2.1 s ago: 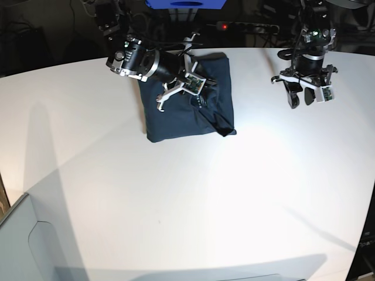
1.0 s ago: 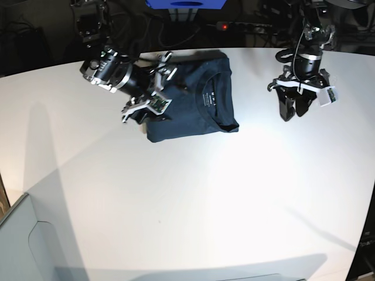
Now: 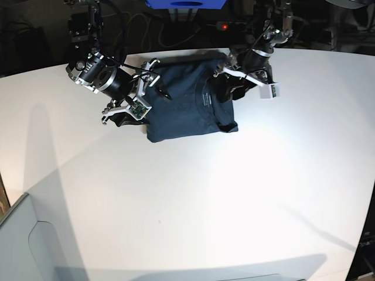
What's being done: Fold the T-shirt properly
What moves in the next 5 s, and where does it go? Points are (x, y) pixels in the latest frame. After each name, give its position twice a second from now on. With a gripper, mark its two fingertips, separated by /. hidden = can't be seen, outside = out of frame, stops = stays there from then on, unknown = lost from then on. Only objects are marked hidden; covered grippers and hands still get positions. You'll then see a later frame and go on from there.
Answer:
dark navy T-shirt: (187, 98) (188, 98) (188, 98) (189, 98) (190, 98) (192, 98) (193, 98) (185, 104) (167, 116) (151, 118) (135, 118)
robot's left gripper: (243, 99)/(231, 102) (242, 102)/(231, 105) (235, 104)/(228, 106) (238, 102)/(237, 103) (243, 100)/(226, 103) (255, 99)/(240, 103) (248, 98)/(233, 102) (241, 103)/(239, 103) (215, 144)/(212, 144) (162, 165)/(160, 163) (127, 156)/(126, 153)
robot's right gripper: (162, 109)/(143, 128) (162, 109)/(143, 127) (161, 107)/(142, 125) (161, 107)/(142, 125) (161, 107)/(142, 125) (161, 107)/(142, 125) (162, 107)/(143, 125) (147, 116)/(126, 133) (100, 125)/(76, 134) (70, 115)/(46, 118) (73, 108)/(49, 111)

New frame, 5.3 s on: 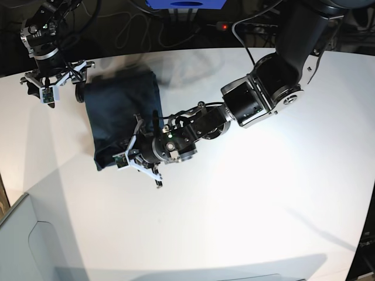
robot's left gripper: (133, 169)/(132, 166) (145, 188)/(137, 172) (283, 212)/(263, 208) (330, 159)/(312, 160) (338, 140)/(321, 142) (335, 124)/(318, 126) (336, 114)/(319, 116) (343, 93)/(327, 96) (337, 81)/(322, 85) (333, 72)/(322, 75) (316, 27)/(316, 27)
robot's right gripper: (73, 106)/(49, 108) (77, 108)/(53, 111) (114, 116)/(107, 119) (127, 102)/(127, 102) (92, 117)/(91, 117) (88, 104)/(87, 104) (71, 111)/(70, 111) (80, 98)/(79, 98) (89, 94)/(89, 94) (78, 94)/(77, 94) (75, 43)/(74, 43)

